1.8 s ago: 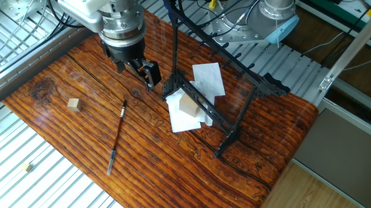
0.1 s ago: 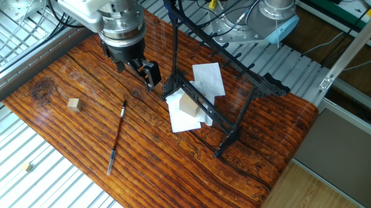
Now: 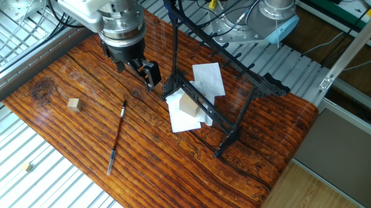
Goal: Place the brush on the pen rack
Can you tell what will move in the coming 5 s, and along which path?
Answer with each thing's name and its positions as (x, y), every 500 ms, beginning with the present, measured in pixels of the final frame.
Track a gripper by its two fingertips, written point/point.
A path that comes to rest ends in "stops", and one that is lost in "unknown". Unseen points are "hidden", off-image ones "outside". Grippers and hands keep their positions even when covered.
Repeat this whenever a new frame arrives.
gripper: (148, 86)/(123, 69) (148, 86)/(123, 69) (148, 86)/(123, 69) (148, 86)/(123, 69) (148, 86)/(123, 69) (132, 82)/(131, 81) (106, 85)/(106, 84) (101, 85)/(101, 85) (100, 89)/(99, 89) (101, 97)/(101, 96) (104, 102)/(103, 102)

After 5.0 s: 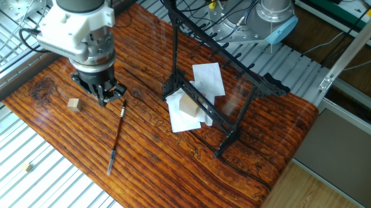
gripper: (105, 103)/(103, 103) (109, 109)/(100, 107) (110, 115)/(95, 111) (112, 117)/(95, 113) (113, 118)/(96, 114) (116, 123)/(100, 120) (118, 127)/(103, 124) (121, 130)/(106, 127) (122, 132)/(108, 129) stops

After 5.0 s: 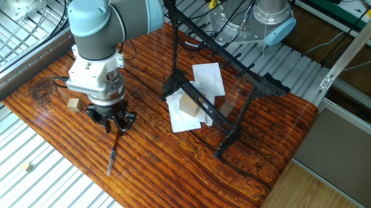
brown calligraphy brush with clear cap: (117, 138) (117, 138) (116, 138) (116, 138) (116, 138) (117, 136) (114, 133) (105, 132) (97, 130) (94, 127) (97, 126)
gripper: (123, 134)/(110, 131) (122, 135)/(110, 132) (121, 135)/(112, 133) (120, 135)/(115, 134) (119, 135)/(117, 135) (119, 133)/(119, 133) (118, 130)/(117, 130) (108, 128)/(107, 128) (98, 127)/(98, 127) (96, 123)/(96, 123) (95, 124)/(95, 124)

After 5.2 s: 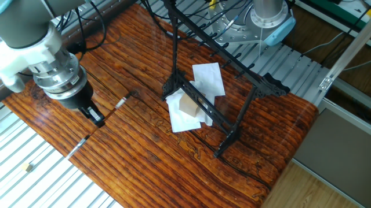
brown calligraphy brush with clear cap: (99, 125) (111, 122) (122, 117) (133, 112) (140, 109) (144, 105) (147, 102) (150, 99) (154, 96) (157, 93) (158, 92)
gripper: (99, 124)/(99, 124) (110, 121)/(110, 121) (121, 115)/(121, 115) (132, 111)/(132, 111) (138, 107)/(138, 107) (143, 103)/(142, 103) (146, 99)/(146, 99) (149, 96)/(149, 96) (151, 93)/(151, 93) (153, 91)/(153, 90) (155, 89)/(155, 89)

